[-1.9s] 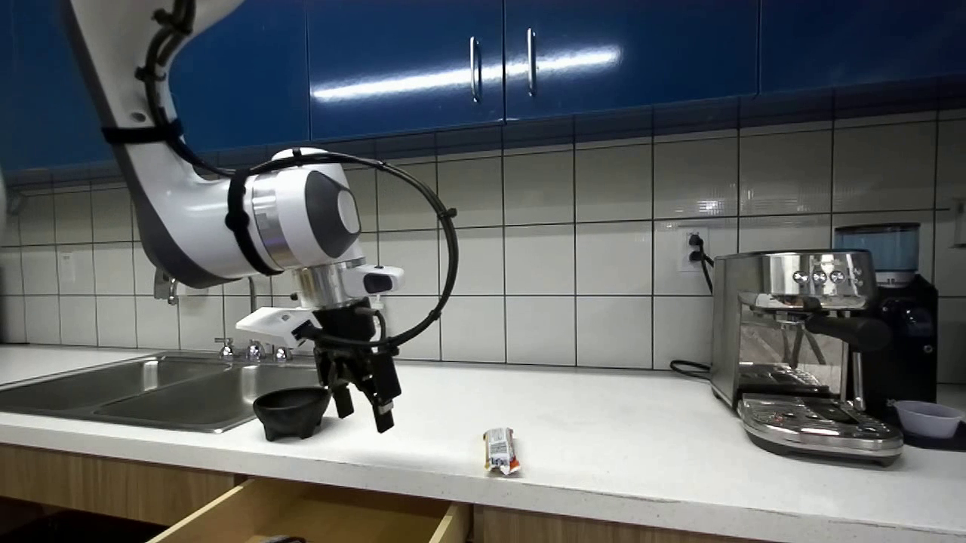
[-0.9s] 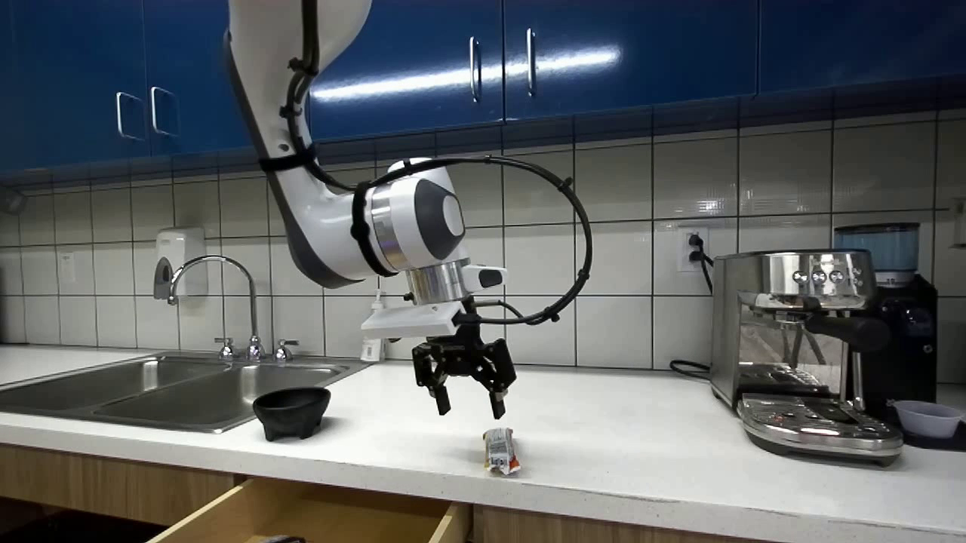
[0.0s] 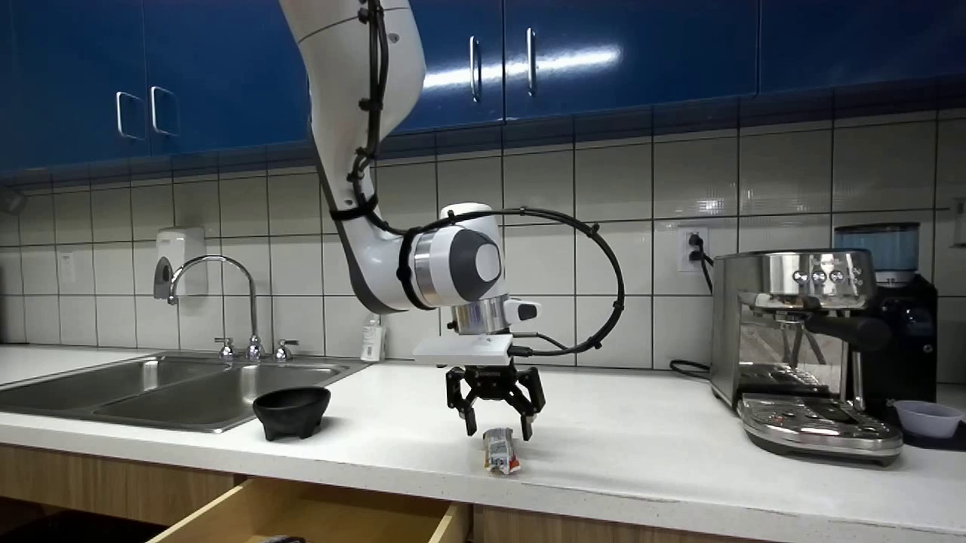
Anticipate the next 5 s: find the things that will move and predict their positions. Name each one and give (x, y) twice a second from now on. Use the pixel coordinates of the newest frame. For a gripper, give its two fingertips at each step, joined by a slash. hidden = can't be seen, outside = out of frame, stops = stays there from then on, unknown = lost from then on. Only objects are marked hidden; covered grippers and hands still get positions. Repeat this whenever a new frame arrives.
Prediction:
wrapped snack bar: (501, 451) (500, 449) (500, 446) (495, 434) (465, 443) (414, 471) (362, 499) (321, 524) (318, 534) hidden hidden
gripper: (526, 438)/(474, 435) (524, 446)/(481, 445) (520, 441)/(495, 441) (517, 428)/(492, 428) (489, 438)/(464, 436) (448, 454)/(423, 451) (400, 487)/(375, 482) (363, 518)/(339, 510) (356, 539)/(333, 528) outside/(325, 536) outside/(307, 532)

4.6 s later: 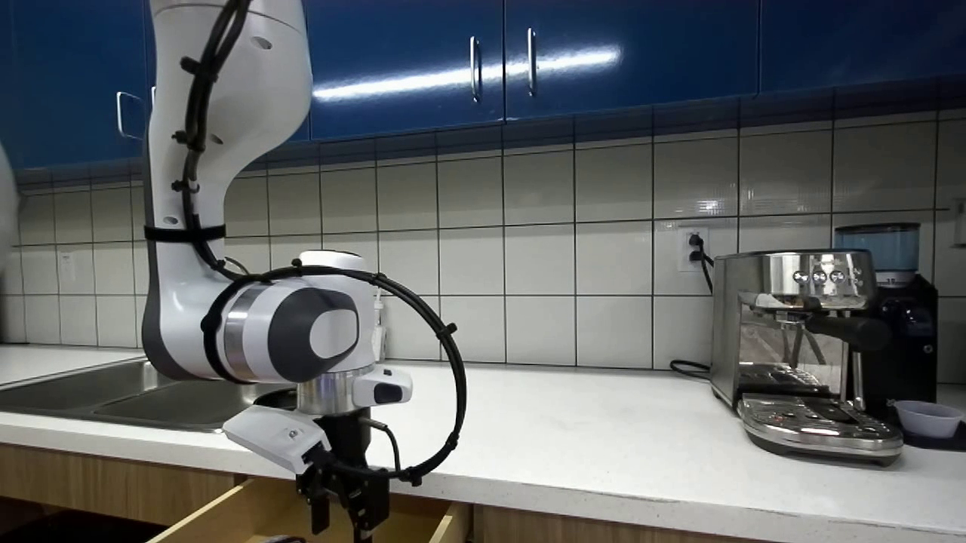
gripper: outside/(321, 532) outside/(301, 537) outside outside (318, 541)/(239, 538) outside outside outside outside outside outside

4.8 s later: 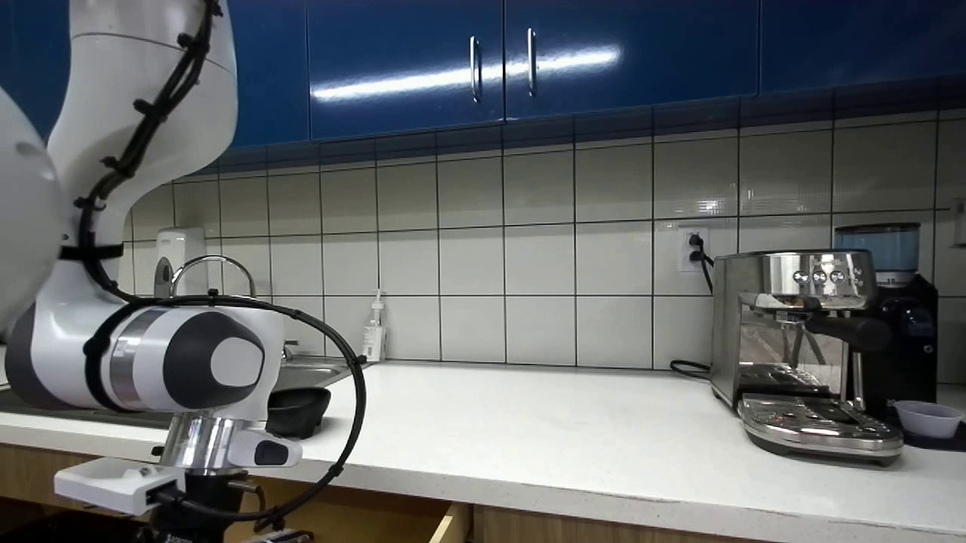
wooden drawer: (318, 519) (314, 519) (315, 519) (315, 519) (317, 519) (322, 519) (332, 517) (343, 517) stops
gripper: outside outside outside outside outside outside (349, 540)/(289, 535) (359, 527)/(299, 527) (357, 530)/(296, 535) (336, 526)/(273, 537) (336, 520)/(273, 530)

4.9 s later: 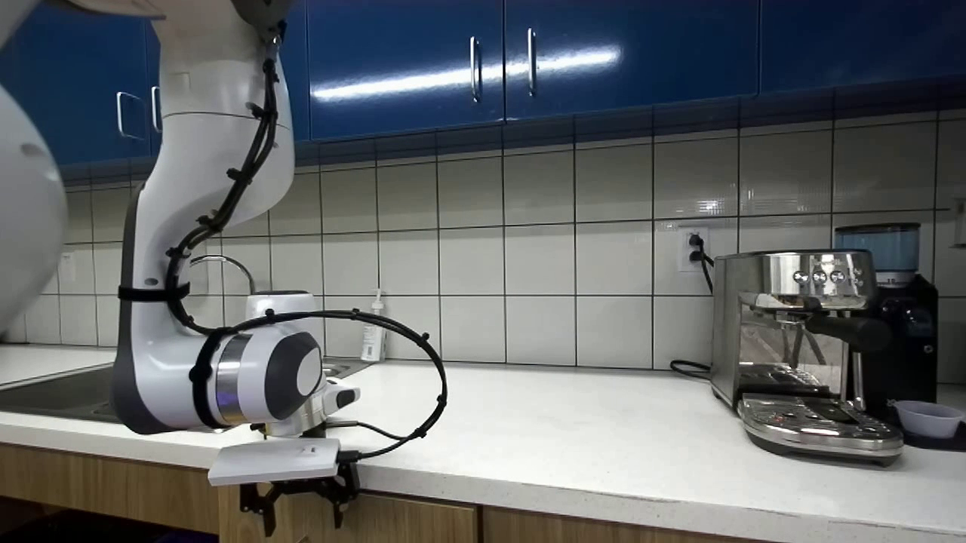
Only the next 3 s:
gripper: (336, 521)/(273, 531) (341, 506)/(277, 518) (344, 483)/(282, 499) (344, 475)/(283, 491) (354, 429)/(296, 438) (364, 382)/(309, 385) (366, 374)/(311, 376)

